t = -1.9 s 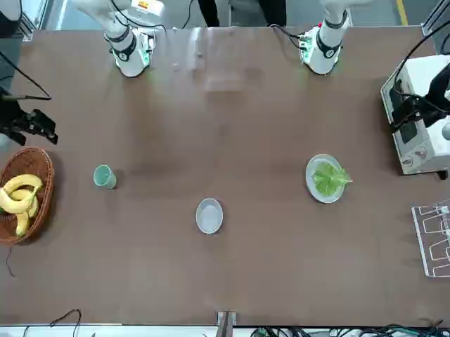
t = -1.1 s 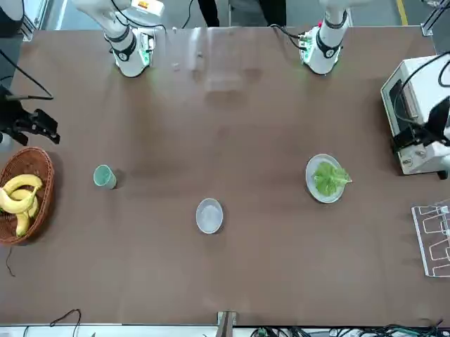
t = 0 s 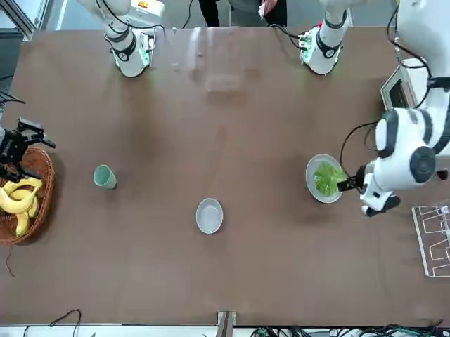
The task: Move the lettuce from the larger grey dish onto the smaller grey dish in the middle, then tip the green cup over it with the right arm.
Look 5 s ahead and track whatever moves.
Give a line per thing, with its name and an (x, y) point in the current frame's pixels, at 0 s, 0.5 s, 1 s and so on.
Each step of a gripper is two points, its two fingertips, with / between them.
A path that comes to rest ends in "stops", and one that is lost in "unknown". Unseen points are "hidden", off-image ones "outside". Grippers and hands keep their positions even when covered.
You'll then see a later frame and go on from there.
green lettuce leaf: (330, 179) (330, 179) (330, 180) (329, 182) (319, 182) (280, 188) (237, 198) (217, 212) (214, 218) (211, 224) (211, 224)
left gripper: (41, 178)/(56, 147) (59, 180)/(66, 149) (65, 182)/(72, 153) (74, 186)/(81, 159) (81, 192)/(88, 167) (88, 196)/(94, 171) (92, 198)/(96, 172) (93, 196)/(97, 172) (97, 194)/(101, 170) (101, 192)/(105, 168) (103, 192)/(107, 169)
right gripper: (337, 185)/(340, 191) (328, 178)/(330, 185) (326, 181)/(328, 187) (328, 184)/(330, 188) (319, 183)/(321, 188) (279, 189)/(282, 194) (234, 194)/(237, 199) (215, 201)/(218, 206) (212, 207)/(216, 212) (210, 213)/(213, 218) (207, 213)/(211, 220)

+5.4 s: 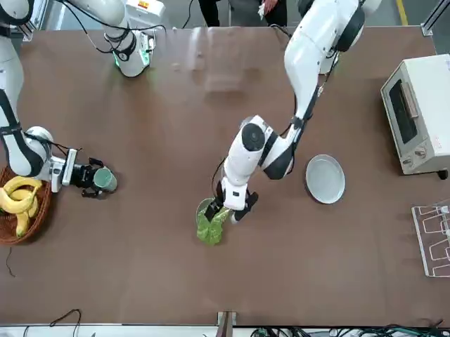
green cup: (105, 179) (106, 183) (108, 195) (120, 204) (131, 210) (152, 211) (169, 208) (183, 204) (188, 204) (192, 204) (197, 204)
left gripper: (104, 192)/(108, 171) (108, 196)/(110, 175) (109, 206)/(112, 185) (120, 215)/(124, 193) (130, 223)/(137, 199) (149, 224)/(158, 200) (166, 219)/(176, 197) (179, 214)/(190, 194) (185, 211)/(196, 194) (189, 210)/(200, 195) (195, 206)/(205, 194)
right gripper: (205, 214)/(210, 221) (252, 220)/(257, 227) (318, 201)/(323, 208) (358, 174)/(362, 181) (385, 146)/(387, 153) (389, 127)/(391, 133) (390, 125)/(392, 131) (392, 128)/(395, 134) (394, 131)/(396, 137) stops

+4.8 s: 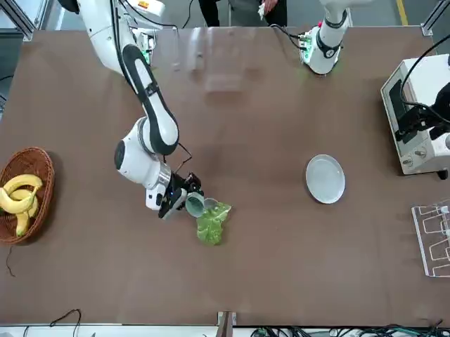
green cup: (195, 204) (197, 204) (198, 204) (198, 203) (200, 202) (201, 201) (202, 201) (202, 200) (203, 199) stops
left gripper: (192, 208)/(203, 194) (195, 205)/(206, 194) (196, 203)/(207, 194) (197, 201)/(208, 194) (199, 199)/(209, 195) (201, 197)/(210, 195) (202, 196)/(211, 195) (203, 194)/(211, 195) (205, 193)/(212, 195) stops

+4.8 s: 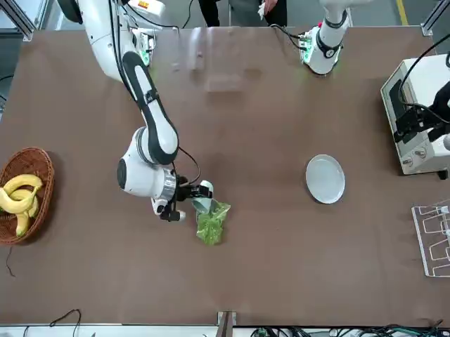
green cup: (203, 197) (205, 195) (205, 195) (205, 195) (198, 199) (180, 206) (159, 209) (124, 196) (108, 186) (104, 180) (101, 174)
left gripper: (207, 191)/(212, 194) (209, 190)/(213, 194) (209, 190)/(213, 196) (209, 190)/(213, 198) (200, 194)/(206, 200) (179, 204)/(188, 202) (157, 211)/(167, 200) (125, 205)/(129, 185) (109, 199)/(111, 175) (106, 192)/(109, 169) (102, 188)/(105, 164)

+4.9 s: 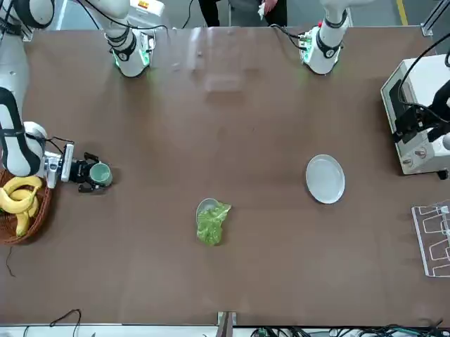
left gripper: (103, 187)/(106, 164) (97, 188)/(101, 164) (92, 189)/(96, 163) (78, 191)/(85, 164) (71, 202)/(82, 177) (75, 208)/(90, 194) (78, 198)/(92, 194) (80, 181)/(85, 180) (75, 176)/(78, 171) (66, 168)/(67, 162) (68, 164)/(70, 158)

